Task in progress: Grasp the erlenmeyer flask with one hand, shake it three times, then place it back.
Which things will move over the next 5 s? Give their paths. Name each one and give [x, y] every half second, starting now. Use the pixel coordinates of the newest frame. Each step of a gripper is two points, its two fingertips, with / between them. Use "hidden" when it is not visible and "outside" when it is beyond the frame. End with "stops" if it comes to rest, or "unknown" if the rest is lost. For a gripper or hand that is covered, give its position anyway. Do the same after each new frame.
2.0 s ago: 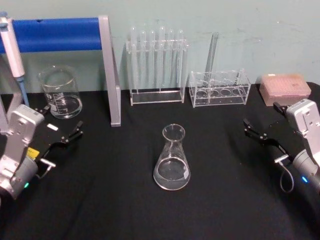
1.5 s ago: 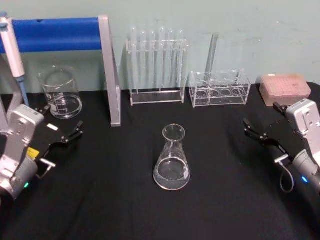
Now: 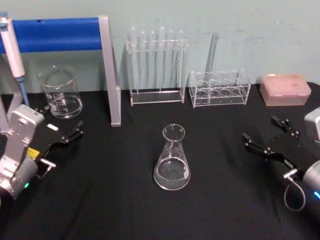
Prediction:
robot's right gripper: [248, 136]/[275, 120] [228, 160]/[252, 139] [203, 174]/[223, 148] [190, 174]/[210, 150] [177, 163]/[197, 140] [164, 153]/[183, 131] [160, 151]/[179, 130] [161, 151]/[180, 129] [163, 153]/[182, 131] stops

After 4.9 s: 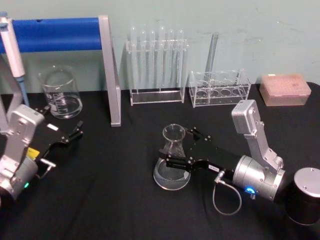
glass erlenmeyer flask: [172, 159] [172, 159] [172, 159] [174, 156] [184, 140] [203, 123] [215, 110] [173, 131] [164, 135] [209, 112] [246, 105]
robot's right gripper: [163, 153]/[183, 131] [164, 151]/[181, 132] [168, 146]/[177, 136] [168, 146]/[177, 136] [182, 122]/[192, 115] [214, 92]/[228, 87] [218, 93]/[232, 89] [173, 113]/[186, 105] [153, 127]/[165, 117] [203, 97]/[217, 91] [253, 87]/[268, 85]

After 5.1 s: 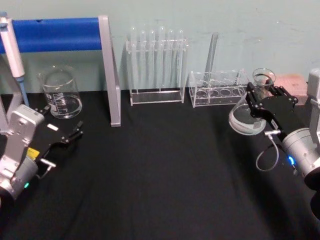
glass erlenmeyer flask: [252, 104] [200, 117] [172, 128] [193, 120] [218, 111] [206, 114] [186, 122] [183, 124] [221, 110] [244, 105] [207, 118]
robot's right gripper: [253, 88]/[269, 85] [204, 98]/[218, 93] [161, 118]/[173, 109] [186, 104]/[199, 97] [240, 92]/[255, 89] [236, 92]/[250, 88] [176, 109]/[189, 102] [172, 111]/[184, 104] [225, 93]/[239, 89] [245, 90]/[260, 86] [198, 106]/[211, 99]

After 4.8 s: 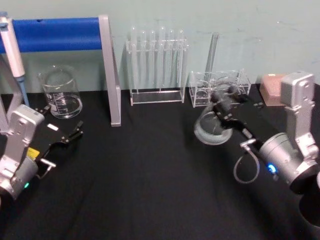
glass erlenmeyer flask: [218, 113] [191, 125] [193, 124] [193, 126] [194, 137] [192, 145] [189, 154] [186, 158] [186, 161] stops
robot's right gripper: [219, 97]/[232, 92] [189, 110]/[202, 103] [190, 109]/[203, 102] [190, 111]/[203, 104] [192, 122]/[203, 114] [189, 132]/[200, 123] [185, 140]/[195, 131] [183, 145]/[192, 136] [182, 148]/[192, 138] [184, 149]/[193, 139] [186, 149]/[195, 140]

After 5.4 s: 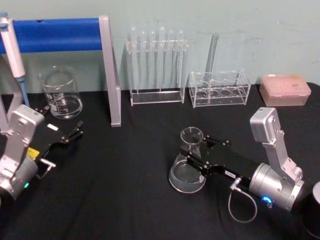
robot's right gripper: [186, 149]/[195, 140] [185, 150]/[195, 140] [185, 150]/[195, 140] [183, 152]/[197, 139] [180, 156]/[201, 135] [180, 156]/[201, 135] [193, 161]/[214, 139] [230, 139]/[256, 126] [243, 116]/[272, 108] [240, 122]/[269, 113] [241, 122]/[269, 113]

